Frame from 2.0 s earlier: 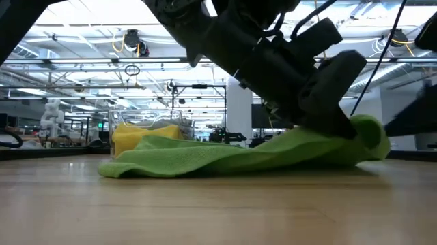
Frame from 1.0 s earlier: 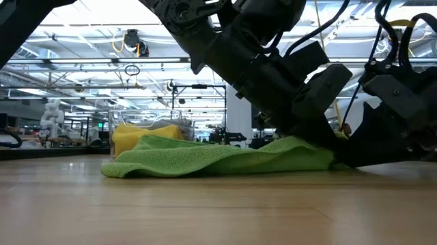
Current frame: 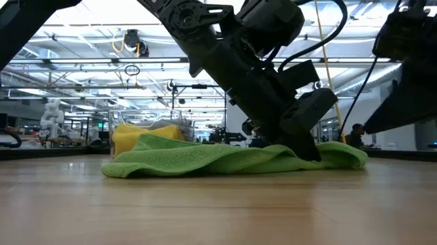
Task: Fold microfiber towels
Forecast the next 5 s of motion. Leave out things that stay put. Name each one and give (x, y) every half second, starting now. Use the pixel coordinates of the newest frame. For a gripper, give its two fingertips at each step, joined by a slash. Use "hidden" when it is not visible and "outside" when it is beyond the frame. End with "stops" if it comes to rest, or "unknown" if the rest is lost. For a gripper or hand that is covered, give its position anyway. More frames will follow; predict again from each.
green microfiber towel: (231, 159) (233, 160) (234, 161) (235, 161) (236, 161) (247, 161) (258, 161) (258, 164) (250, 169) (240, 171) (230, 172)
robot's left gripper: (315, 157)/(317, 157) (312, 163)/(313, 163) (323, 165)/(325, 166) (316, 170)/(321, 172) (317, 162)/(326, 166) (319, 160)/(328, 163) (328, 157)/(336, 159) (316, 116)/(324, 111) (197, 181)/(193, 182) (217, 95)/(216, 94) (293, 90)/(300, 91)
robot's right gripper: (361, 137)/(360, 139) (353, 179)/(353, 179) (392, 151)/(390, 153) (370, 182)/(369, 183) (401, 180)/(396, 183) (404, 173)/(398, 175) outside (427, 113)/(408, 126) (417, 173)/(397, 174) (374, 134)/(362, 130) (351, 159)/(336, 143)

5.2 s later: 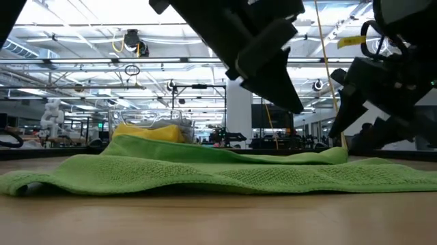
green microfiber towel: (227, 172) (227, 172) (229, 171) (239, 165) (252, 155) (255, 152) (255, 153) (255, 153) (255, 153) (253, 158) (241, 161)
robot's left gripper: (291, 105)/(297, 107) (293, 104)/(300, 107) (297, 96)/(305, 99) (298, 76)/(311, 81) (234, 99)/(240, 113) (134, 124)/(126, 138) (125, 115)/(122, 119) (131, 141)/(128, 144) (132, 154)/(127, 154) (122, 155)/(122, 155) (119, 123)/(119, 123)
robot's right gripper: (346, 161)/(331, 145) (327, 161)/(314, 145) (325, 158)/(324, 157) (323, 122)/(322, 122) (325, 107)/(325, 107) (330, 99)/(329, 99) (333, 100)/(333, 100) (333, 100)/(333, 100) (333, 100)/(333, 100) (334, 101)/(333, 101) (349, 104)/(348, 104)

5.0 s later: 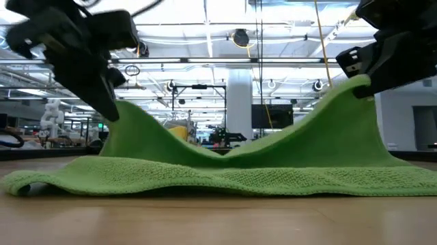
green microfiber towel: (240, 161) (220, 145) (214, 154) (213, 153) (215, 159) (220, 152) (223, 150) (225, 165) (225, 175) stops
robot's left gripper: (118, 121)/(117, 120) (107, 64)/(106, 64) (83, 70)/(83, 70) (73, 95)/(71, 94) (73, 118)/(71, 117) (57, 111)/(56, 110) (53, 120)/(52, 119) (69, 123)/(49, 115) (95, 66)/(79, 51) (77, 179)/(61, 182) (115, 95)/(110, 92)
robot's right gripper: (350, 104)/(350, 104) (397, 129)/(396, 129) (411, 129)/(410, 129) outside outside outside outside outside (430, 86)/(394, 107) (356, 129)/(334, 138) (366, 164)/(348, 169)

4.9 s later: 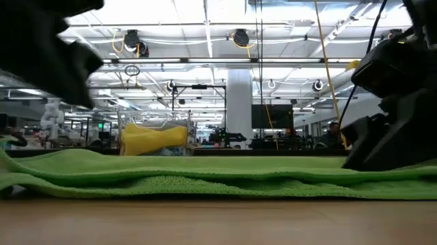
green microfiber towel: (225, 177) (225, 177) (227, 177) (225, 174) (216, 167) (211, 164) (219, 165) (228, 162) (235, 157) (242, 151) (243, 147)
robot's left gripper: (87, 112)/(71, 108) (118, 125)/(109, 120) (94, 166)/(84, 164) (107, 150)/(106, 150) (130, 106)/(129, 106) (126, 95)/(125, 95) (135, 93)/(134, 93) (103, 119)/(103, 114) (142, 138)/(141, 134) (141, 144)/(134, 136) (143, 136)/(142, 130)
robot's right gripper: (363, 184)/(347, 186) (352, 113)/(334, 119) (348, 117)/(330, 120) (261, 77)/(260, 84) (172, 94)/(172, 105) (145, 99)/(143, 123) (144, 118)/(144, 119) (183, 113)/(183, 113) (189, 102)/(189, 102) (188, 99)/(188, 99) (183, 92)/(183, 92)

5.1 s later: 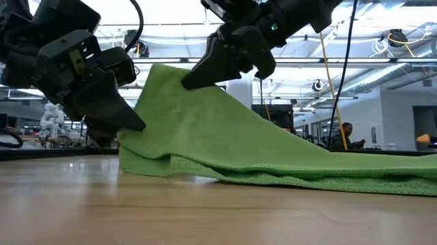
green microfiber towel: (242, 146) (242, 146) (245, 141) (252, 150) (258, 158) (262, 163) (256, 154) (244, 136) (220, 105) (212, 114) (205, 124)
robot's left gripper: (144, 137)/(141, 129) (146, 136)/(146, 133) (149, 134)/(148, 128) (146, 150)/(146, 149) (145, 147)/(145, 147) (145, 147)/(145, 147) (145, 147)/(145, 147) (147, 67)/(147, 67) outside (184, 29)/(184, 29) (172, 70)/(171, 70)
robot's right gripper: (183, 92)/(183, 92) (184, 92)/(184, 92) (186, 80)/(186, 80) (188, 84)/(188, 83) (190, 88)/(190, 88) (188, 128)/(183, 112) (176, 128)/(175, 123) (198, 27)/(198, 27) outside (239, 10)/(239, 10) (244, 55)/(244, 55)

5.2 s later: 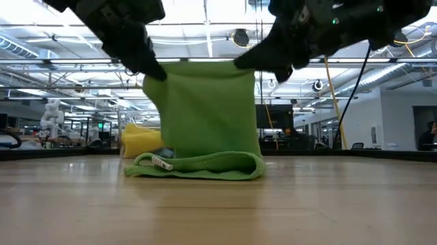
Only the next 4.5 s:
green microfiber towel: (201, 127) (198, 138) (196, 145) (194, 153) (193, 157) (193, 157) (193, 157) (197, 154) (203, 149) (208, 147)
robot's left gripper: (162, 81)/(162, 81) (156, 95)/(156, 94) (153, 134)/(152, 134) (150, 131)/(145, 120) (188, 86)/(188, 75) (199, 109)/(199, 107) (191, 122)/(191, 121) (197, 118)/(195, 113) (195, 137)/(187, 127) (185, 139)/(184, 138)
robot's right gripper: (236, 72)/(236, 72) (230, 96)/(230, 96) (235, 134)/(235, 134) (252, 126)/(246, 140) (250, 113)/(256, 125) (252, 149)/(265, 158) (236, 163)/(247, 172) (233, 156)/(234, 156) (230, 125)/(230, 125) (231, 111)/(232, 111)

